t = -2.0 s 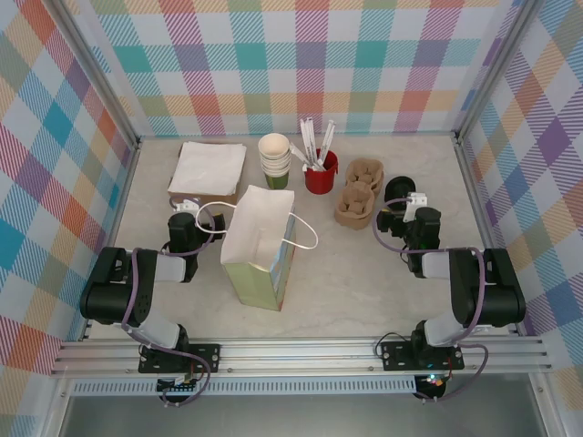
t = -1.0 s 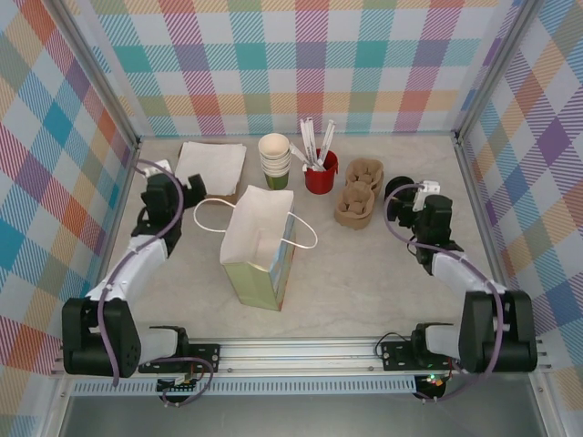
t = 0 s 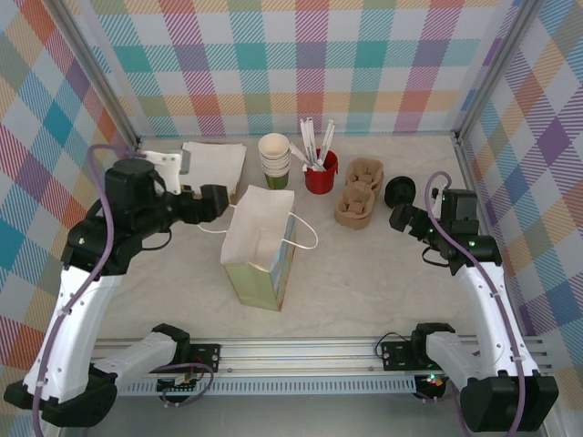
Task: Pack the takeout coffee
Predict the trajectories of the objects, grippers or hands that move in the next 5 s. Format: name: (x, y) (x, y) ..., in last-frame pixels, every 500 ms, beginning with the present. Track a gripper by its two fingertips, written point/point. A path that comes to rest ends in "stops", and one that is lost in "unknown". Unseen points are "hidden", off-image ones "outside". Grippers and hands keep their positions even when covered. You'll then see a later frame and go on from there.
green paper bag: (259, 247) (259, 247) (258, 246) (257, 245) (255, 244) (231, 210) (166, 171) (134, 185) (140, 199) (129, 205) (129, 205)
robot's left gripper: (192, 188)/(225, 190) (218, 189)/(251, 199) (224, 194)/(251, 204) (234, 203)/(248, 208) (241, 204)/(241, 204) (211, 172)/(211, 172) (123, 128)/(123, 128) (84, 147)/(84, 147) (100, 165)/(104, 163) (71, 150)/(104, 138) (114, 142)/(145, 128)

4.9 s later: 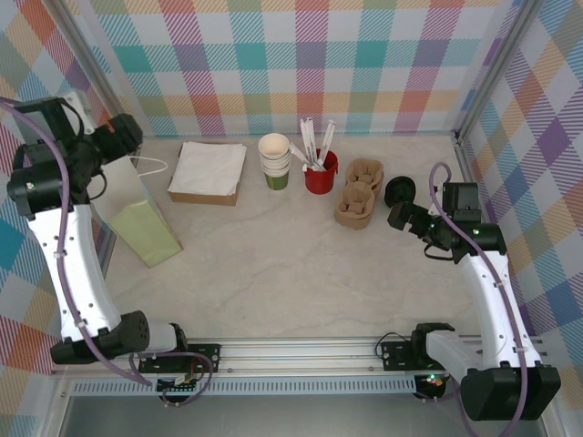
green paper cup: (274, 153) (274, 153) (274, 153) (274, 153) (274, 153) (274, 153) (274, 152) (272, 145) (270, 131) (266, 134) (266, 160)
robot's left gripper: (100, 141)/(132, 126) (208, 149)/(232, 141) (237, 148)/(257, 142) (245, 138)/(263, 132) (252, 147)/(264, 144) (256, 145)/(261, 144) (259, 145)/(259, 145) (258, 141)/(258, 141) (254, 123)/(254, 123) (243, 112)/(243, 112) (246, 154)/(246, 154)
robot's right gripper: (395, 216)/(426, 229) (395, 219)/(426, 233) (394, 229)/(424, 243) (393, 234)/(422, 248) stops

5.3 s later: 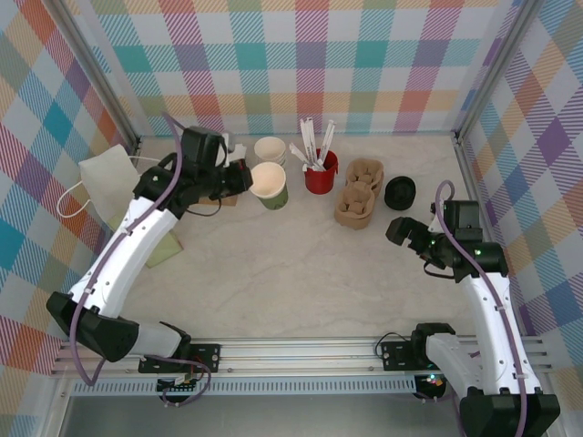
green paper cup: (269, 185) (290, 209) (312, 233) (311, 236) stops
robot's left gripper: (250, 178)/(250, 178) (276, 212)/(276, 212) (296, 223)/(296, 223) (296, 228)/(296, 228) (292, 230)/(300, 230) (283, 219)/(306, 220) (259, 209)/(290, 210) (243, 209)/(276, 210) stops
robot's right gripper: (392, 231)/(421, 246) (391, 236)/(419, 252) (391, 237)/(420, 254) (391, 239)/(419, 256) (390, 240)/(418, 257) (391, 235)/(421, 251) (402, 220)/(433, 230) (403, 197)/(428, 203) (406, 192)/(422, 197) (409, 190)/(418, 193) (411, 191)/(415, 192)

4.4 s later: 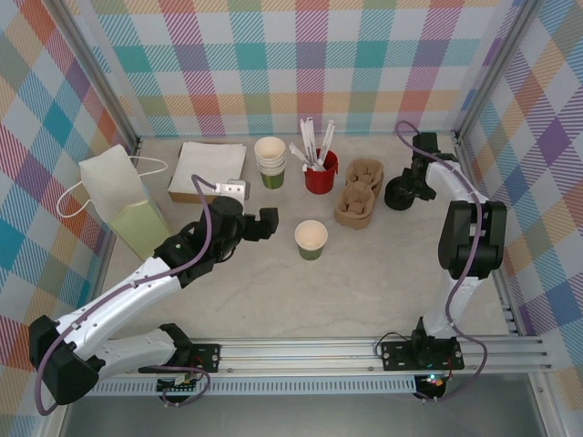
black cup lid: (400, 191) (400, 190) (400, 189) (392, 199) (385, 208) (362, 221) (343, 230) (337, 229) (334, 227) (332, 219) (333, 214)
robot's left gripper: (238, 207)/(272, 210) (239, 207)/(272, 211) (239, 207)/(273, 211) (252, 204)/(284, 207) (274, 204)/(301, 204) (294, 212)/(317, 211) (313, 217)/(335, 217) (317, 222)/(331, 222) (321, 224)/(325, 224) (318, 219)/(321, 219) (321, 213)/(323, 213)
robot's right gripper: (408, 190)/(419, 193) (411, 191)/(415, 192) (412, 191)/(415, 192) (418, 192)/(419, 193) (402, 209)/(404, 210) (374, 222)/(376, 223) (354, 231)/(356, 231) (348, 226)/(350, 226) (345, 226)/(348, 226) (339, 216)/(364, 216) (327, 223)/(344, 225)

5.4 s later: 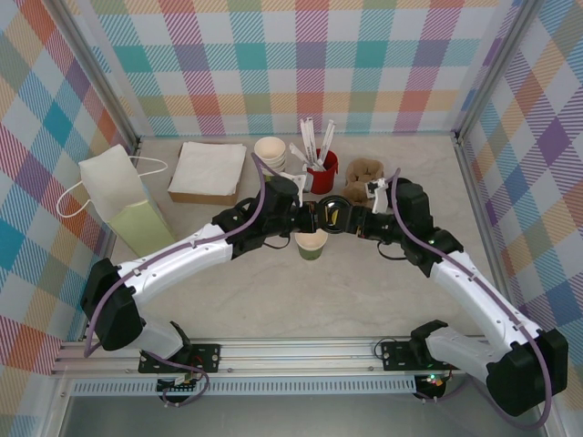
black cup lid: (333, 214) (337, 217) (337, 222) (318, 224) (304, 224) stops
robot's left gripper: (323, 214)/(326, 214) (322, 213)/(329, 213) (294, 213)/(315, 210) (275, 208)/(290, 191) (287, 216)/(295, 196) (294, 214)/(299, 201) (301, 207)/(303, 204) (302, 213)/(303, 211) (307, 215)/(308, 214) stops
robot's right gripper: (333, 216)/(342, 219) (334, 217)/(338, 217) (341, 223)/(346, 222) (317, 220)/(323, 216) (306, 218)/(312, 213) (305, 217)/(311, 212) (303, 222)/(312, 213) (315, 233)/(341, 210) (325, 244)/(342, 217) (316, 242)/(326, 210) (309, 237)/(316, 204)

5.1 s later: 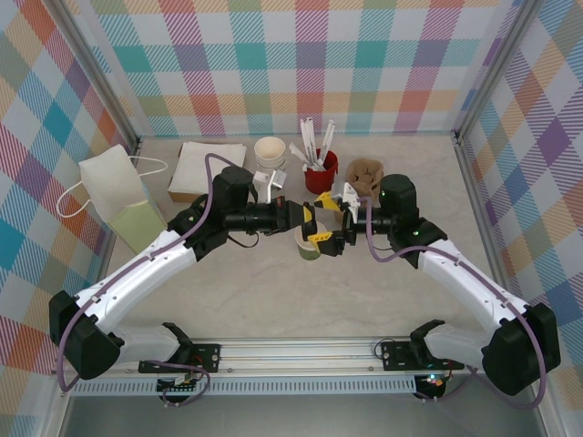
black cup lid: (308, 222) (309, 222) (309, 222) (310, 224) (313, 229) (317, 229) (311, 231) (313, 231) (311, 233) stops
robot's left gripper: (308, 217)/(309, 216) (309, 218)/(311, 217) (310, 217)/(311, 216) (310, 218)/(311, 217) (305, 217)/(313, 215) (265, 220)/(286, 216) (237, 246)/(261, 242) (232, 248)/(257, 243) stops
robot's right gripper: (309, 237)/(315, 205) (308, 236)/(312, 206) (308, 236)/(311, 209) (309, 235)/(311, 212) (312, 238)/(316, 217) (313, 237)/(323, 219) (304, 241)/(316, 221) (309, 237)/(319, 217) (308, 239)/(317, 218) (305, 242)/(315, 221) (303, 244)/(314, 222)

